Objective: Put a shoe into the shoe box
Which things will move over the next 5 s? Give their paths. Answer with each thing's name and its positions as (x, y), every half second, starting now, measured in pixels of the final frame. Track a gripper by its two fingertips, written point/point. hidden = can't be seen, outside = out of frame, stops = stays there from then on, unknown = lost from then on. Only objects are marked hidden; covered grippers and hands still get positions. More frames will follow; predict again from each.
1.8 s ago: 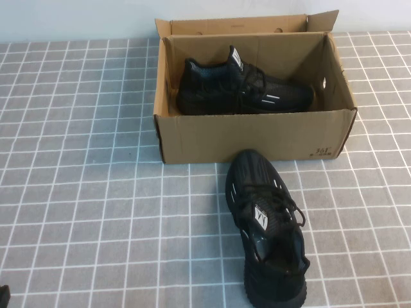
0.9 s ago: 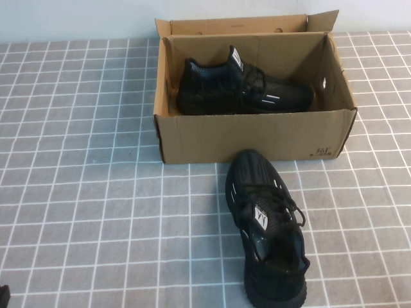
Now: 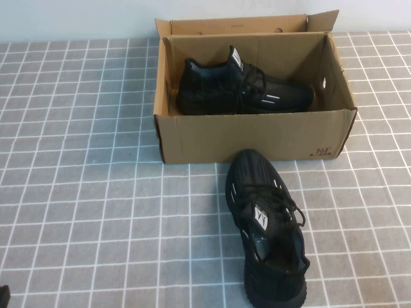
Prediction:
black sneaker: (267, 228) (267, 228) (267, 228) (267, 228) (267, 228) (267, 228) (267, 228) (267, 228) (276, 228) (292, 207) (294, 177)
robot's right gripper: outside outside outside (309, 198)/(309, 198) (263, 240)/(270, 214) (259, 232)/(266, 200) (258, 234)/(265, 204) (264, 227)/(267, 212) (269, 214)/(269, 211) (309, 165)/(310, 163) (294, 125)/(295, 122)

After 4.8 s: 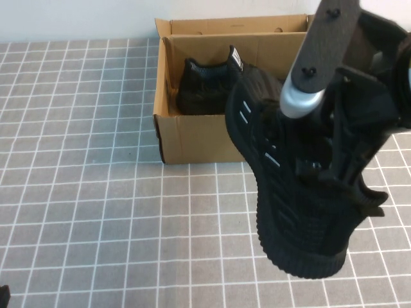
black sneaker: (297, 176) (290, 180) (287, 181) (297, 172) (308, 164) (306, 139) (286, 159) (295, 178) (301, 177) (307, 169) (298, 151)
robot's left gripper: (1, 289)/(1, 289) (1, 289)/(1, 289) outside (23, 255)/(23, 255) (110, 191)/(110, 191) (158, 126)/(158, 126) (182, 94)/(189, 113) (242, 121)/(244, 158) (248, 120)/(249, 154) (264, 141)/(264, 170) (265, 148)/(265, 151)
robot's right gripper: (303, 124)/(304, 121) (288, 131)/(289, 128) (287, 133)/(288, 130) (285, 136)/(286, 133) (312, 118)/(313, 115) (308, 83)/(310, 81) (270, 120)/(270, 116) (273, 133)/(272, 130) (268, 134)/(267, 131) (272, 136)/(271, 133) (271, 134)/(270, 129)

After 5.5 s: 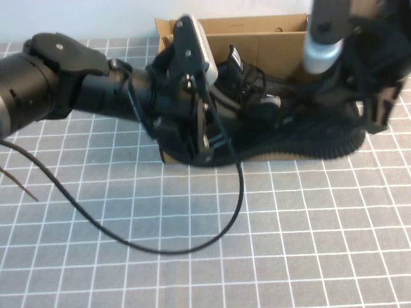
black sneaker: (266, 123) (268, 44) (263, 60) (259, 78) (258, 89) (258, 96) (259, 99) (253, 114) (251, 117) (247, 119) (247, 119)
robot's left gripper: (246, 117)/(247, 118) (248, 31)/(248, 33) (246, 53)/(246, 55) (243, 68)/(244, 70) (249, 86)/(249, 88) (253, 91)/(253, 93) (255, 88)/(255, 90) (253, 111)/(253, 112) (253, 109)/(253, 115) (251, 73)/(259, 98) outside
robot's right gripper: (321, 99)/(324, 80) (383, 68)/(383, 67) outside outside outside outside outside outside outside outside outside

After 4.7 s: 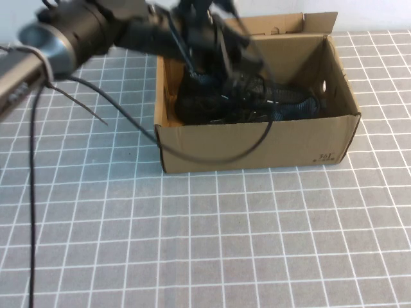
robot's left gripper: (251, 44)/(262, 61) outside outside (22, 129)/(23, 129) (13, 215)/(13, 215) (21, 238)/(21, 238) stops

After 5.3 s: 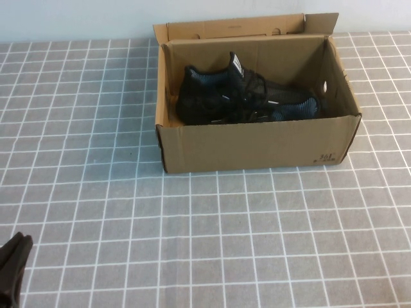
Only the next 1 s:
robot's left gripper: (24, 236)/(24, 236) outside outside

